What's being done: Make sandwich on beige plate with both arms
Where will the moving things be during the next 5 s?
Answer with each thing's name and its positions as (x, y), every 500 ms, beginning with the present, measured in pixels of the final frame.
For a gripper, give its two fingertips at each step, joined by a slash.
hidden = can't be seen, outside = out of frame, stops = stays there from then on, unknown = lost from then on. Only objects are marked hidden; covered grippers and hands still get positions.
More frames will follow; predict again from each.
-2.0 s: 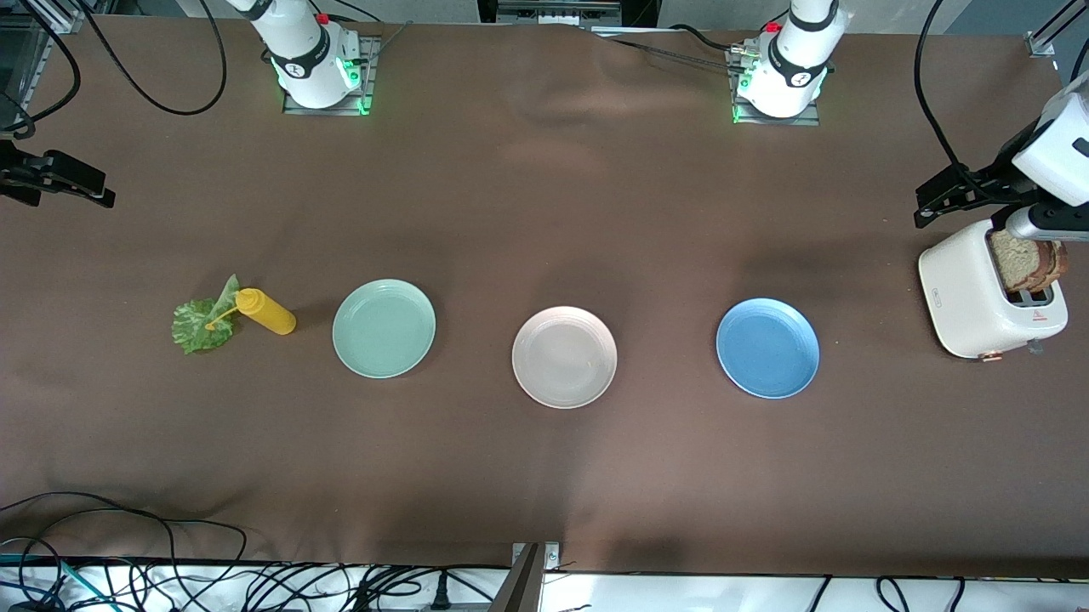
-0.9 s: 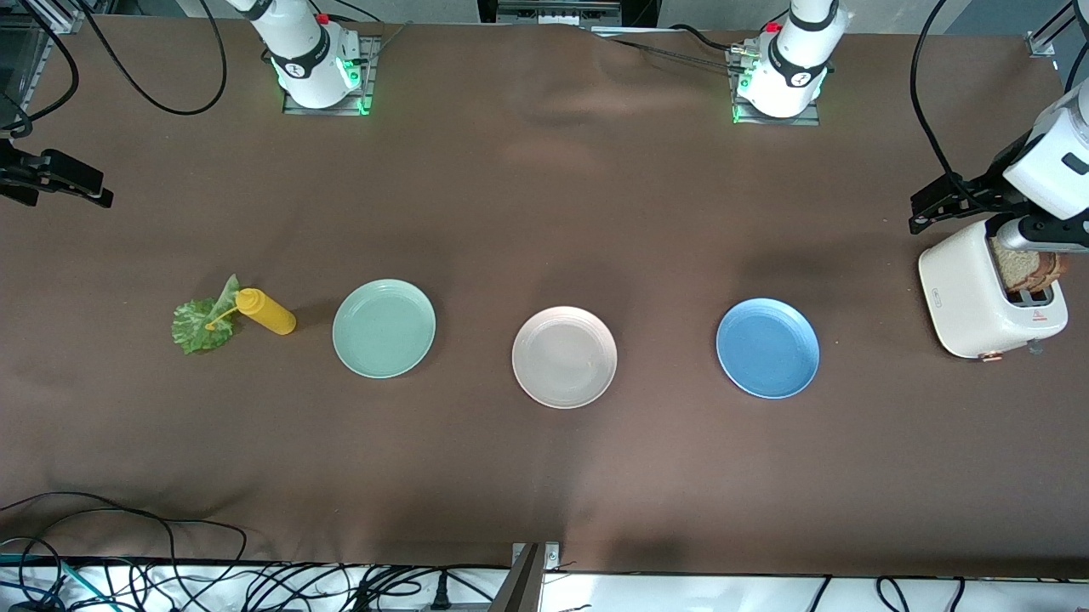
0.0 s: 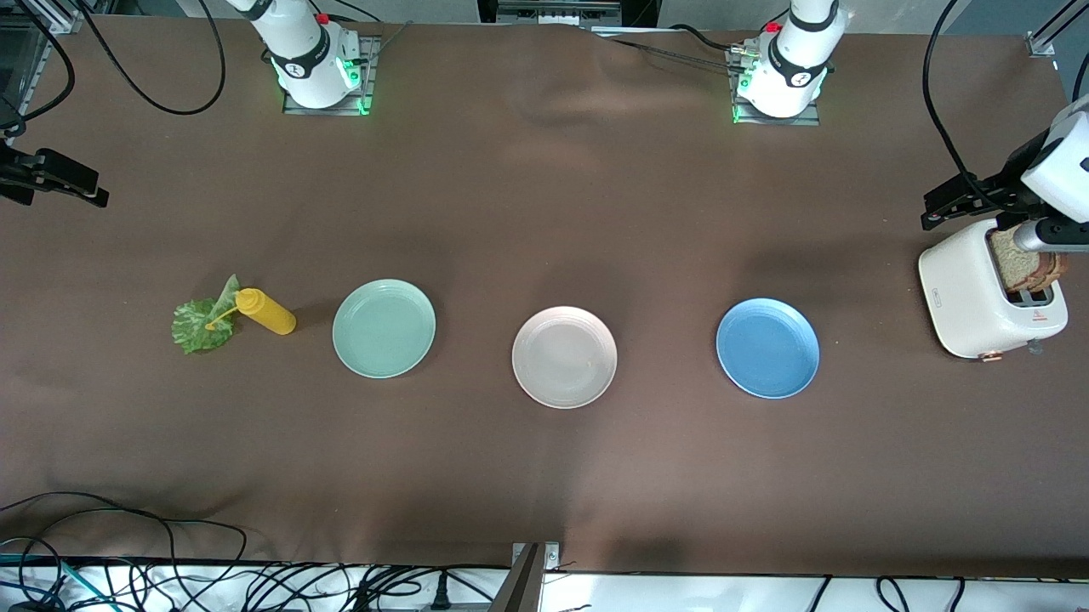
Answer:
robot's right gripper: (33, 198)/(102, 200) (10, 193)/(79, 199) (14, 194)/(82, 199) (18, 195)/(86, 200) (20, 196)/(87, 200) outside/(68, 190) outside/(60, 197) outside/(69, 200) outside/(64, 192) outside/(70, 189) outside/(73, 189)

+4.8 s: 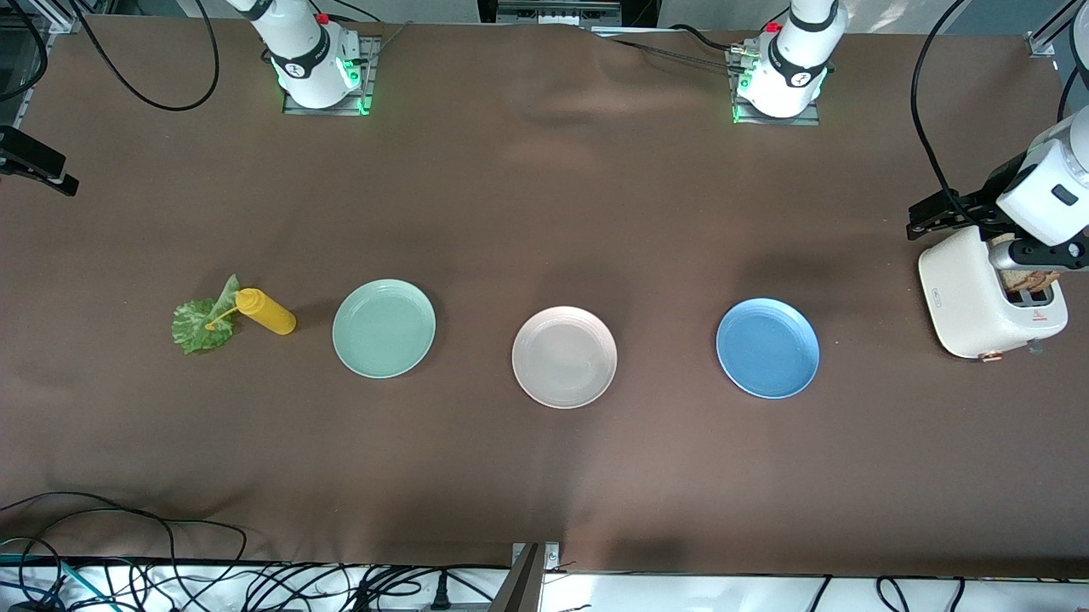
robot's left gripper: (911, 232)/(978, 234) (914, 233)/(981, 234) (931, 242)/(995, 240) (973, 248)/(1034, 247) (991, 252)/(1054, 250) (999, 261)/(1059, 260) (1000, 265)/(1058, 265) (992, 267)/(1048, 268) (986, 266)/(1040, 268) (983, 255)/(1027, 257) (1005, 251)/(1014, 252)
robot's right gripper: outside/(72, 189) (11, 192)/(83, 195) (14, 194)/(86, 197) (16, 195)/(88, 198) (17, 195)/(89, 198) (19, 194)/(90, 197) (21, 195)/(92, 197) (22, 195)/(93, 197) (25, 197)/(96, 200) stops

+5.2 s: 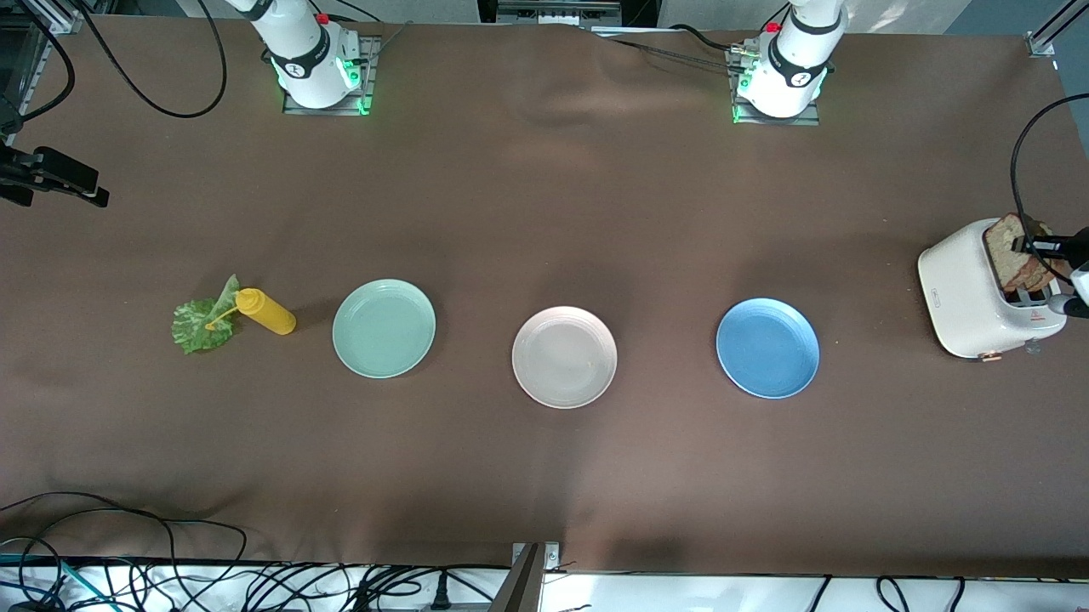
bread slice: (1012, 252) (1020, 239) (929, 260) (819, 294) (700, 333) (619, 347) (576, 352) (564, 352) (569, 356) (574, 359) (577, 360)
robot's left gripper: (1018, 244)/(1026, 245) (1041, 228)/(1047, 229) (946, 249)/(951, 250) (840, 286)/(843, 288) (718, 321)/(721, 323) (628, 339)/(630, 339) (591, 340)/(593, 340) (575, 344)/(578, 344) (565, 349)/(569, 348) (574, 357)/(594, 355) (607, 365)/(633, 367)
robot's right gripper: (32, 199)/(103, 200) (34, 199)/(105, 200) (37, 195)/(107, 196) (38, 195)/(108, 196) (40, 195)/(110, 196) (44, 197)/(113, 197) (47, 199)/(117, 200) (60, 206)/(128, 206) (71, 218)/(137, 218) (77, 230)/(143, 230) (60, 218)/(129, 217)

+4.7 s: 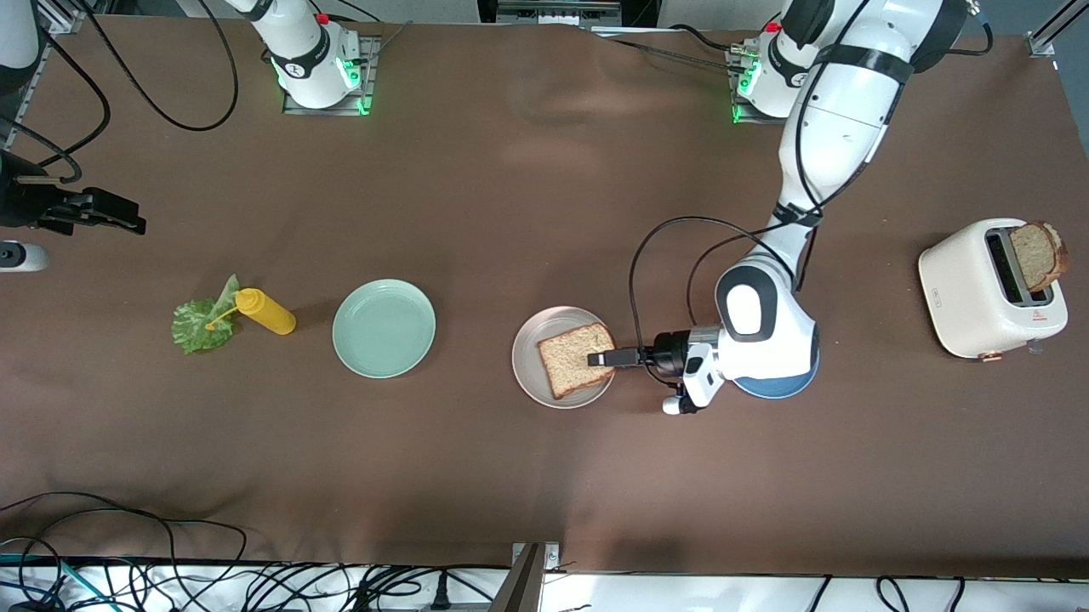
robot's left gripper: (589, 360)/(612, 360) (632, 365)/(663, 371) (740, 337)/(780, 352) (806, 290)/(858, 306) (847, 261)/(908, 269) (856, 260)/(919, 266) (887, 261)/(949, 262) (912, 261)/(976, 260) (920, 262)/(986, 260) (925, 262)/(992, 261) (935, 263)/(1001, 260)
robot's right gripper: (72, 228)/(139, 227) (56, 214)/(125, 214) (58, 212)/(126, 211) (61, 212)/(130, 211) (63, 213)/(132, 212) (72, 234)/(132, 233) (117, 265)/(170, 266) (165, 284)/(209, 291) (199, 292)/(234, 303) (216, 301)/(221, 302) (193, 297)/(195, 297)

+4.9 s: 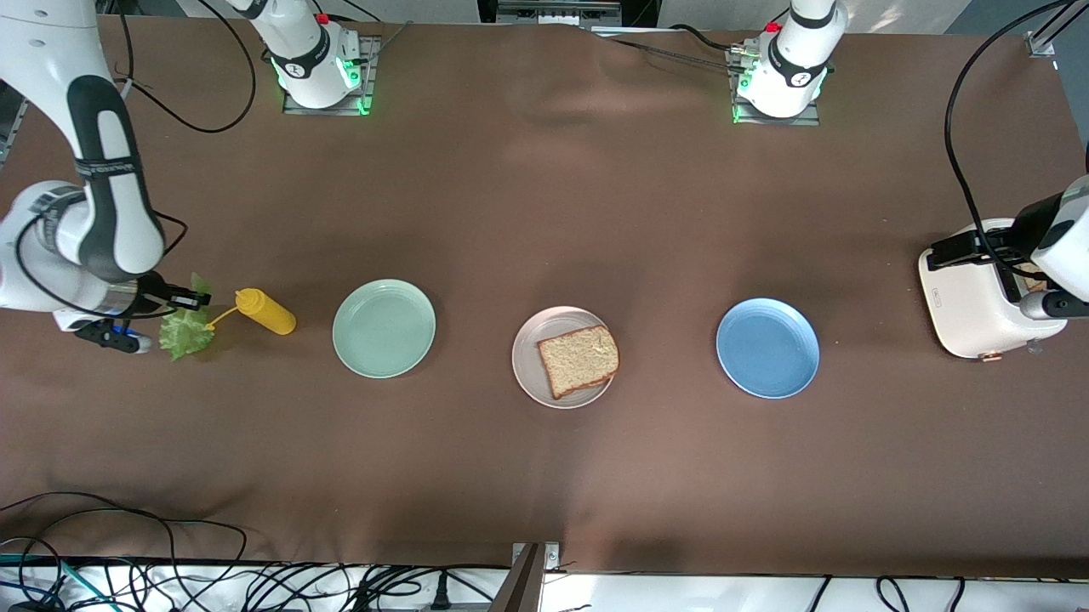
green lettuce leaf: (187, 325) (212, 315) (236, 304) (281, 299) (421, 318) (513, 339) (542, 349) (547, 352) stops
robot's left gripper: (931, 263)/(998, 261) (943, 263)/(1009, 260) (946, 263)/(1012, 259) (957, 264)/(1023, 259) (963, 264)/(1030, 259) (972, 265)/(1039, 258) (976, 268)/(1039, 261) (989, 267)/(1047, 260) (951, 267)/(1018, 266) (938, 265)/(1006, 266) (937, 264)/(1005, 265)
robot's right gripper: (201, 298)/(203, 299) (139, 270)/(141, 270) (157, 261)/(160, 261) (308, 263)/(310, 264) (453, 298)/(454, 299) (545, 330)/(546, 332) (572, 344)/(573, 346) (570, 337)/(578, 362) (543, 322)/(560, 363) (476, 295)/(511, 330) (356, 287)/(406, 307)

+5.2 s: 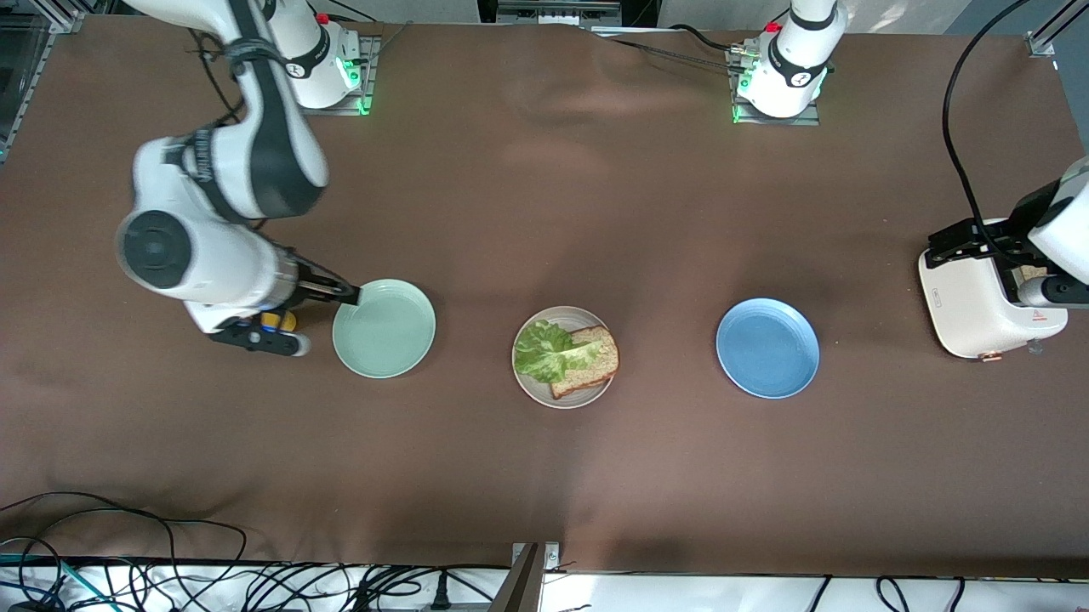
yellow mustard bottle: (262, 309) (262, 309) (262, 309) (262, 309) (262, 309) (262, 310) (263, 312) (264, 314) (256, 320) (246, 332) (279, 356)
robot's left gripper: (929, 260)/(1000, 262) (919, 256)/(990, 259) (917, 257)/(987, 259) (917, 259)/(986, 261) (916, 262)/(984, 263) stops
robot's right gripper: (298, 286)/(350, 297) (195, 271)/(244, 263) (149, 292)/(187, 260) (177, 326)/(199, 282) (213, 334)/(225, 289) (251, 330)/(258, 286) (265, 337)/(274, 293) (276, 327)/(281, 303) (271, 328)/(274, 316) (261, 332)/(262, 328) (289, 353)/(291, 349)

